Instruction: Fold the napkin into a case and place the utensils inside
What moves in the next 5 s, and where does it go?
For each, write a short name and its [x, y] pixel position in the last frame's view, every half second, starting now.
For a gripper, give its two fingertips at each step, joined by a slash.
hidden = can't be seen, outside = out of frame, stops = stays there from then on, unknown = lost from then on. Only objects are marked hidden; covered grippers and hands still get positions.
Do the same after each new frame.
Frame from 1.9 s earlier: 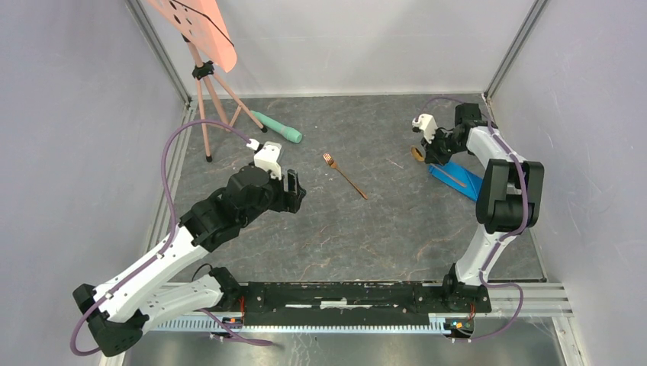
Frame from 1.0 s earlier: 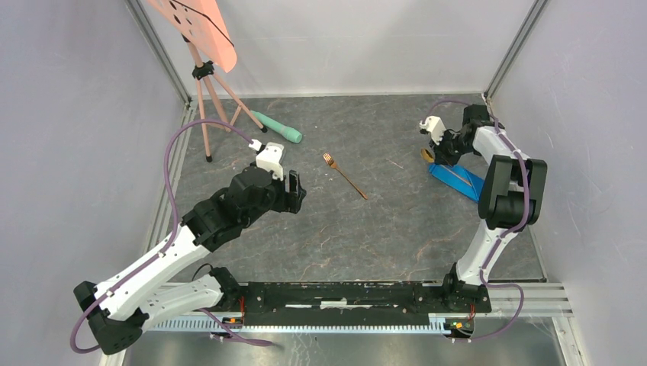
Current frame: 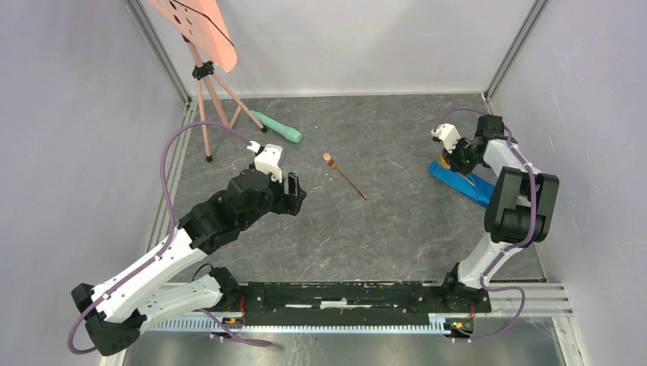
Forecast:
copper fork: [345, 176] [345, 176] [345, 176] [345, 176] [345, 176] [345, 176] [345, 176] [345, 176] [345, 176] [344, 179] [383, 170]
robot's left gripper: [282, 186]/[305, 192] [283, 186]/[305, 192] [283, 186]/[306, 193] [283, 186]/[306, 193] [282, 186]/[304, 192] [275, 183]/[297, 188] stops
robot's right gripper: [452, 168]/[452, 168] [454, 172]/[454, 172] [459, 172]/[459, 172] [458, 172]/[460, 170] [447, 164]/[457, 153] [357, 171]/[367, 159] [332, 167]/[342, 159] [330, 171]/[338, 164] [332, 174]/[339, 168] [337, 170]/[337, 170] [358, 172]/[358, 172]

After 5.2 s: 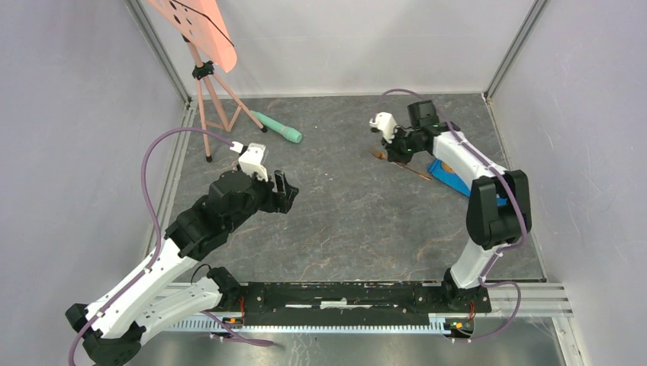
copper fork: [401, 166] [433, 165] [447, 170] [444, 173] [447, 176] [452, 180] [457, 181] [459, 182] [458, 182] hidden hidden
robot's right gripper: [388, 159]/[388, 159] [421, 157]/[421, 157] [435, 163]/[435, 163] [432, 165]/[432, 165] [433, 167]/[433, 167] [443, 173]/[443, 173] [450, 177]/[450, 177] [455, 180]/[455, 180] [457, 183]/[457, 183] [449, 185]/[466, 167] [424, 158]/[454, 144]

